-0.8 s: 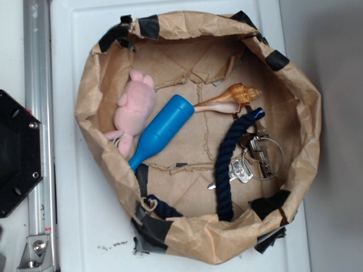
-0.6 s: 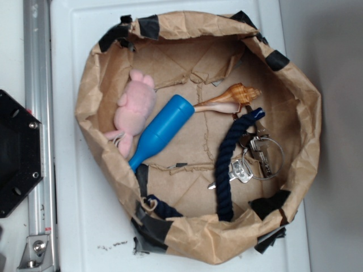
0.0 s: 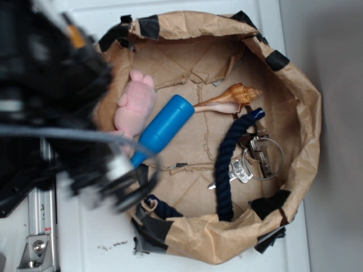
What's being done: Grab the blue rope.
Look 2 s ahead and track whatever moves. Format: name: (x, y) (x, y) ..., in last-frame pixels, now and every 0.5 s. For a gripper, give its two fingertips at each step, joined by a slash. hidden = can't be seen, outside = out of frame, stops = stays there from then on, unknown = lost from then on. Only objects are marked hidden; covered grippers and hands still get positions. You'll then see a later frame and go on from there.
black robot gripper: (65, 139)/(101, 91) (158, 144)/(194, 104) (183, 154)/(219, 118) (202, 172)/(236, 142) (207, 186)/(241, 159)

